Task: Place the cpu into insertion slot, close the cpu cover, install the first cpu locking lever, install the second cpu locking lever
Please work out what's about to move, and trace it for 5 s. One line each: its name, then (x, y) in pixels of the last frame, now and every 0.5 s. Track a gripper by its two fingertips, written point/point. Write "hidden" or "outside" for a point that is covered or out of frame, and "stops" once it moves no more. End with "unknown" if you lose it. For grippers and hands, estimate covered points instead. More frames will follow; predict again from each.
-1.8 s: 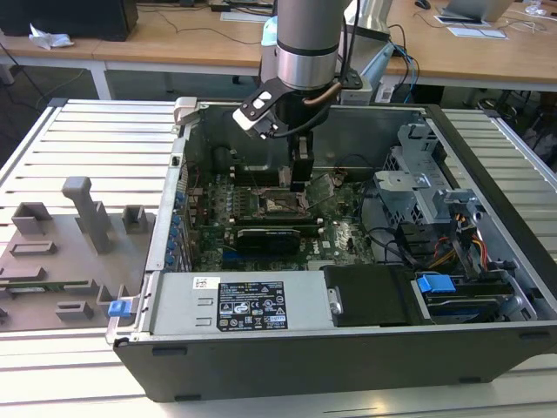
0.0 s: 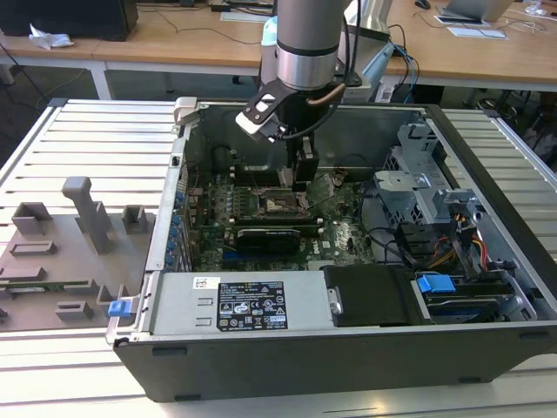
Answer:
silver CPU chip: (293, 178) (293, 178) (293, 178) (291, 178) (288, 179) (287, 181) (286, 182) (285, 184) (284, 186) stops
gripper: (299, 190)/(294, 172) (299, 189)/(293, 171) (299, 189)/(293, 171) (298, 190)/(293, 172) (293, 190)/(288, 172) (291, 192)/(286, 174) (290, 195)/(285, 177) (289, 199)/(284, 181) stops

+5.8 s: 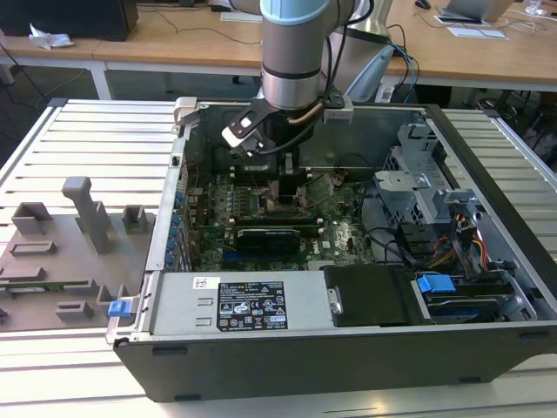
gripper: (286, 202)/(285, 185) (285, 203)/(284, 186) (285, 205)/(284, 188) (285, 207)/(284, 190) (285, 208)/(284, 191) (284, 210)/(283, 192) (284, 212)/(283, 194) (283, 212)/(282, 195) (284, 212)/(282, 195) (284, 213)/(282, 193) (284, 209)/(283, 188)

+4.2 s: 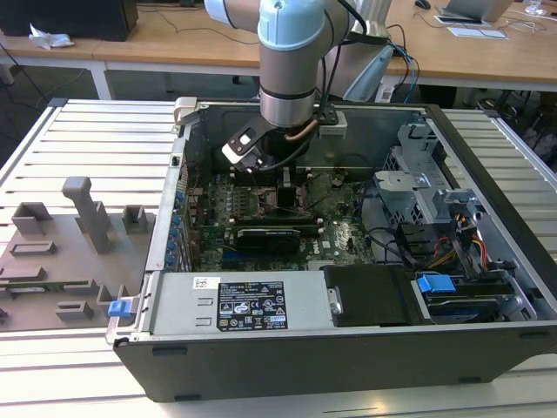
gripper: (284, 213)/(282, 195) (284, 212)/(282, 192) (284, 208)/(283, 187) (284, 199)/(283, 190) (284, 188)/(284, 187) (285, 180)/(285, 180) (286, 176)/(286, 176) (286, 173)/(286, 173) (287, 169)/(287, 169) (287, 165)/(287, 164) (287, 161)/(287, 161)

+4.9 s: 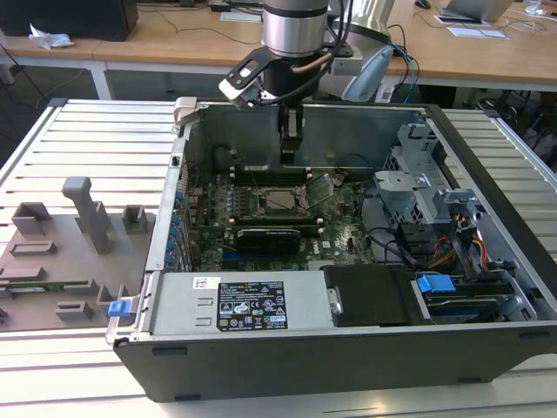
gripper: (287, 162)/(287, 162) (288, 157)/(288, 157) (288, 152)/(288, 152) (289, 149)/(289, 149) (289, 149)/(289, 149) (289, 149)/(289, 149) (293, 149)/(293, 149) (307, 149)/(307, 149) (319, 149)/(319, 149) (332, 149)/(332, 149) (339, 150)/(339, 149)

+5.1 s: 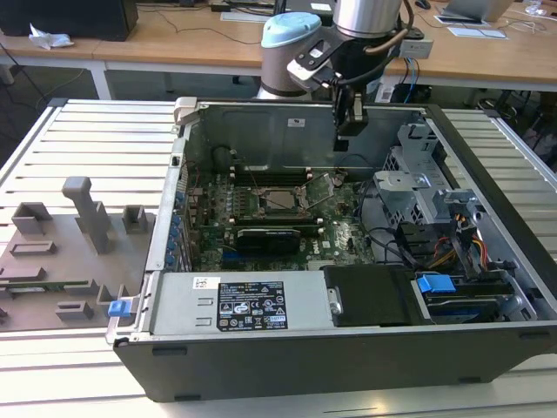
gripper: (339, 150)/(339, 150) (340, 153)/(340, 153) (340, 159)/(340, 159) (342, 164)/(342, 164) (349, 167)/(349, 167) (352, 170)/(352, 169) (353, 173)/(353, 173) (352, 176)/(352, 176) (352, 179)/(352, 179) (350, 183)/(350, 183) (348, 185)/(348, 184)

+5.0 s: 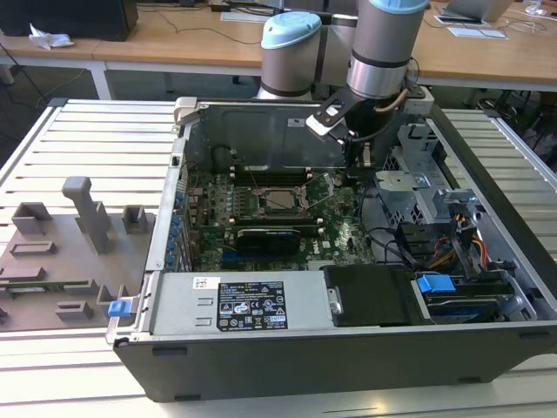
metal CPU cover frame: (319, 191) (319, 191) (317, 190) (314, 189) (312, 189) (309, 188) (307, 188) (304, 187) (298, 191) (291, 195) (285, 199)
gripper: (348, 185)/(348, 184) (342, 185)/(342, 185) (339, 185)/(339, 185) (331, 185)/(331, 185) (326, 185)/(326, 185) (324, 185)/(324, 185) (320, 185)/(320, 185) (314, 185)/(314, 185) (309, 185)/(309, 185) (305, 185)/(305, 185) (298, 186)/(298, 185)

